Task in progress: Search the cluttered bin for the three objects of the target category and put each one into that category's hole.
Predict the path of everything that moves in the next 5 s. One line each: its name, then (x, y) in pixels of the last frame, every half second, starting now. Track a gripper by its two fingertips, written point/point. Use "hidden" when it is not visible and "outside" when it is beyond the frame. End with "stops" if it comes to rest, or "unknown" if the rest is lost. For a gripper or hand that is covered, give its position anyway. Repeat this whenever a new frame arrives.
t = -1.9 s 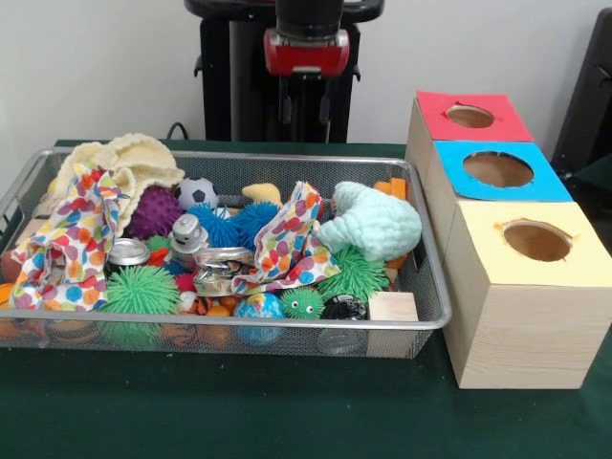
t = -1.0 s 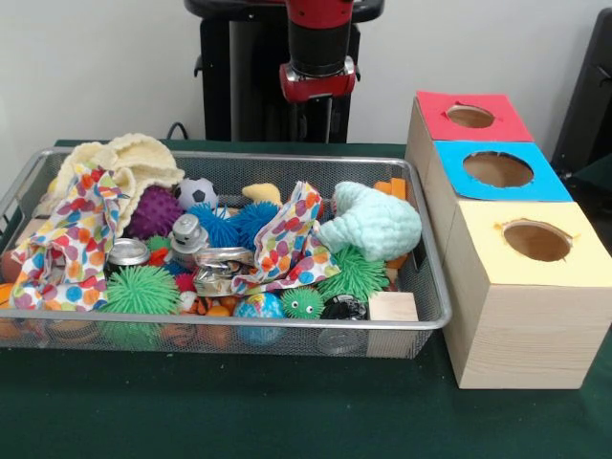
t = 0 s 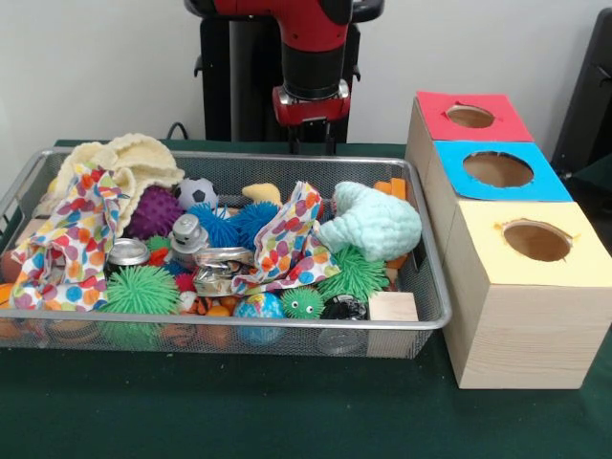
gripper: (323, 155)/(297, 159) (322, 169)/(296, 174) (326, 171)/(300, 176) (320, 175)/(294, 180) (318, 177)/(292, 182) (314, 154)/(288, 159) (325, 107)/(295, 110) (334, 72)/(300, 74) (339, 79)/(305, 81) (346, 116)/(311, 120) (359, 168)/(323, 173)

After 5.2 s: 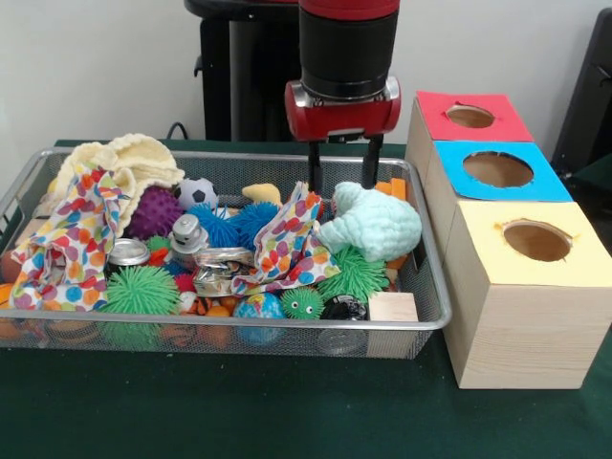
polka-dot cloth: (287, 247) (287, 247) (287, 247) (287, 247) (287, 248) (290, 248) (296, 243) (299, 243) (300, 246) stops
gripper: (357, 187)/(319, 192) (345, 199)/(305, 203) (332, 201)/(291, 205) (307, 215)/(267, 219) (289, 240)/(251, 244) (296, 249)/(260, 253) (309, 236)/(274, 241) (311, 235)/(276, 240) (315, 248)/(281, 253) (318, 251)/(284, 257) (318, 252)/(284, 257)

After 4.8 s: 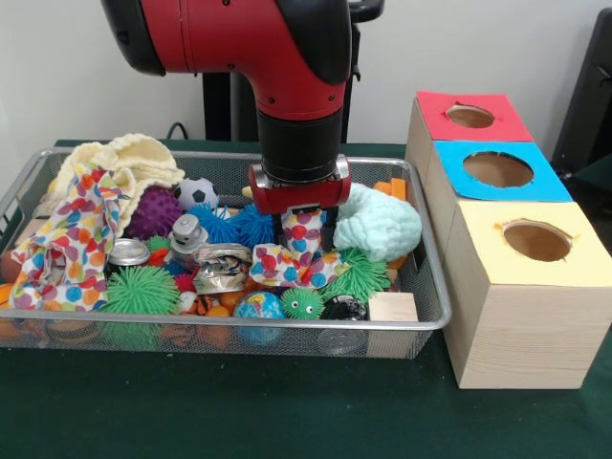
gripper: (318, 252)/(284, 257) (318, 252)/(284, 257) (320, 252)/(286, 257) (321, 252)/(287, 257) (321, 253)/(287, 259) (322, 253)/(288, 259) (324, 258)/(289, 263) (324, 258)/(290, 264) (324, 258)/(290, 264) (322, 259)/(293, 264) (309, 262)/(309, 262)

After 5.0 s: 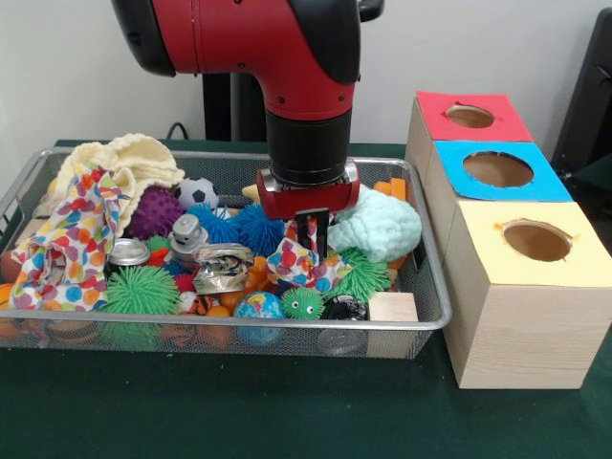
polka-dot cloth: (308, 254) (308, 254) (314, 213) (367, 93) (413, 61) (434, 73) (439, 92) (469, 102) (499, 119) (509, 149) (504, 183)
gripper: (309, 262)/(309, 262) (309, 262)/(309, 262) (318, 203)/(318, 203) (369, 80)/(369, 80) (420, 54)/(420, 54) (435, 71)/(435, 71) (438, 91)/(438, 91) (469, 107)/(469, 107) (508, 115)/(508, 115) (518, 158)/(518, 158) (509, 195)/(509, 195)

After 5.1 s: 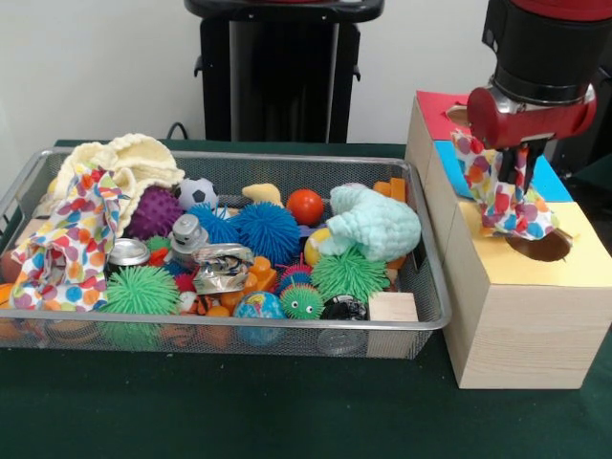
polka-dot cloth: (503, 190) (509, 191) (520, 190) (534, 214) (539, 234) (541, 249) hidden hidden hidden hidden hidden
gripper: (506, 198)/(506, 198) (506, 202)/(506, 202) (527, 205)/(527, 205) (532, 233)/(532, 233) (527, 261)/(527, 261) (527, 301)/(527, 301) (530, 310)/(530, 310) (530, 311)/(530, 311) (528, 311)/(524, 312) stops

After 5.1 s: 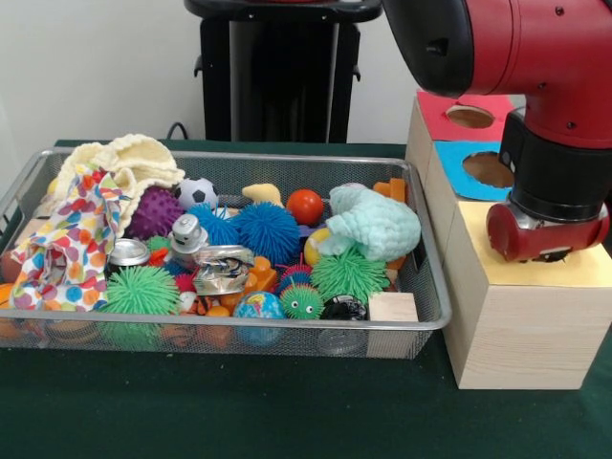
polka-dot cloth: hidden (537, 258) (532, 280) stops
gripper: (528, 307)/(522, 308) (538, 238)/(522, 241) (563, 174)/(524, 177) (576, 132)/(534, 135) (466, 129)/(419, 130) (310, 166)/(263, 164) (236, 197)/(192, 195) (230, 209)/(186, 208) (203, 218)/(159, 219) (173, 233)/(130, 234) (162, 245)/(122, 248)

